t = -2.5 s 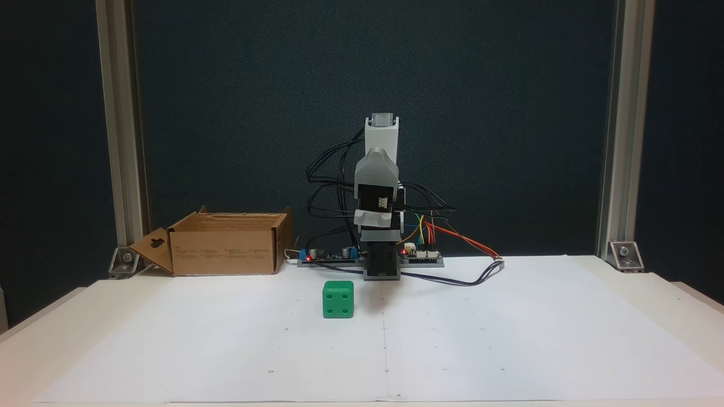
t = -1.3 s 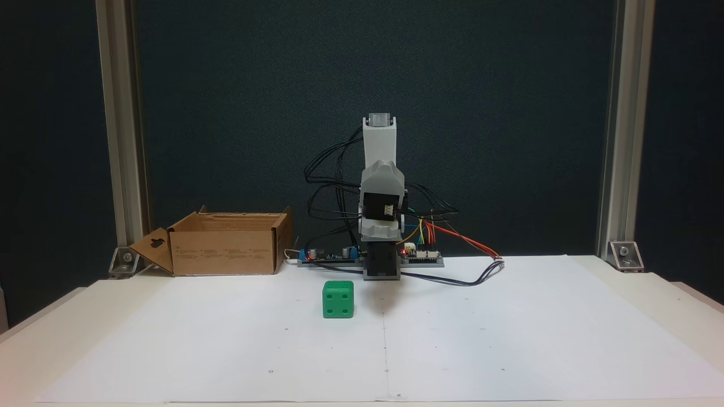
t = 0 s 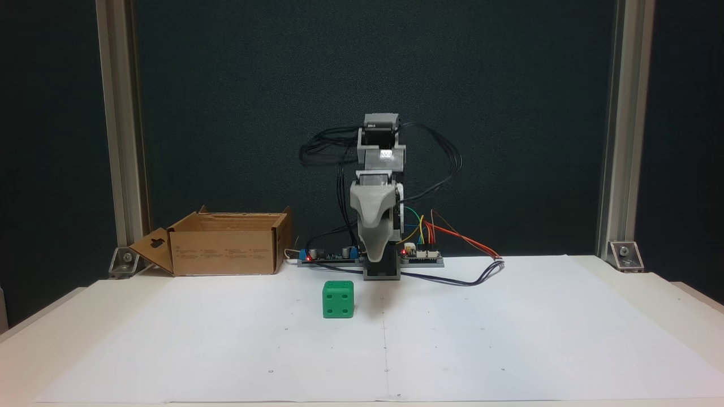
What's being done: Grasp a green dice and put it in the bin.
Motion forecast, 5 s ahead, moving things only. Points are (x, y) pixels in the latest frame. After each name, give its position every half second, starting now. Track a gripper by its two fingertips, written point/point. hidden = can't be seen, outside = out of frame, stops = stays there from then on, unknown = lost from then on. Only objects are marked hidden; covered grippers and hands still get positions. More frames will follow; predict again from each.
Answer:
grey robot gripper: (369, 224)/(374, 259) (348, 230)/(363, 235) (342, 214)/(355, 218) (340, 229)/(351, 229) (338, 239)/(349, 235) (337, 250)/(347, 244) (335, 267)/(345, 259) (337, 281)/(346, 270) (334, 288)/(344, 277) (334, 300)/(343, 288) (329, 309)/(340, 294)

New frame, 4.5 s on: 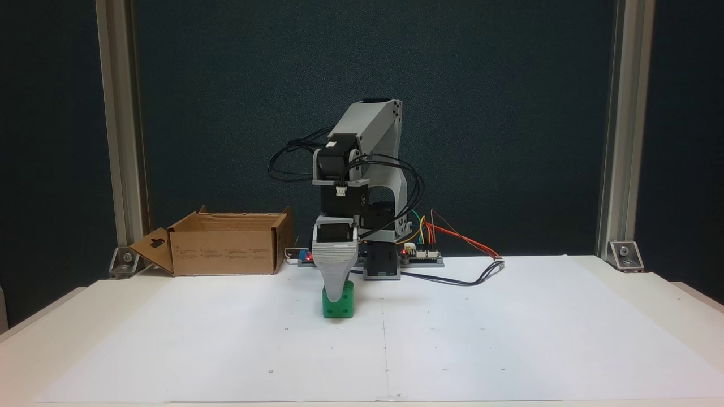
green dice: (338, 300) (338, 300) (338, 300) (338, 299) (338, 298) (336, 236) (293, 205) (238, 191) (243, 219) hidden hidden
grey robot gripper: (334, 300)/(343, 288) (329, 309)/(340, 294) (328, 314)/(339, 298) (330, 319)/(340, 303) (331, 318)/(340, 303) (324, 252)/(336, 246) (271, 217)/(302, 214) (216, 196)/(252, 203) (219, 219)/(254, 224) (196, 182)/(235, 205) (195, 120)/(232, 175)

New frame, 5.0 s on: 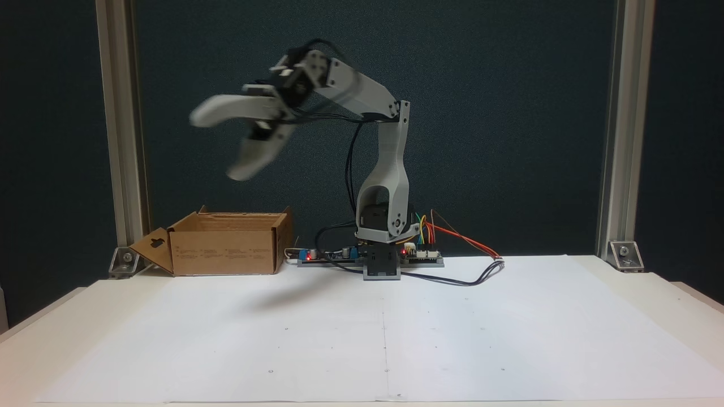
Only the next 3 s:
grey robot gripper: (195, 120)/(232, 175) (391, 159)/(382, 213) (386, 208)/(381, 265) (385, 177)/(381, 246) (384, 156)/(379, 225) (379, 161)/(375, 229) (380, 154)/(376, 222)

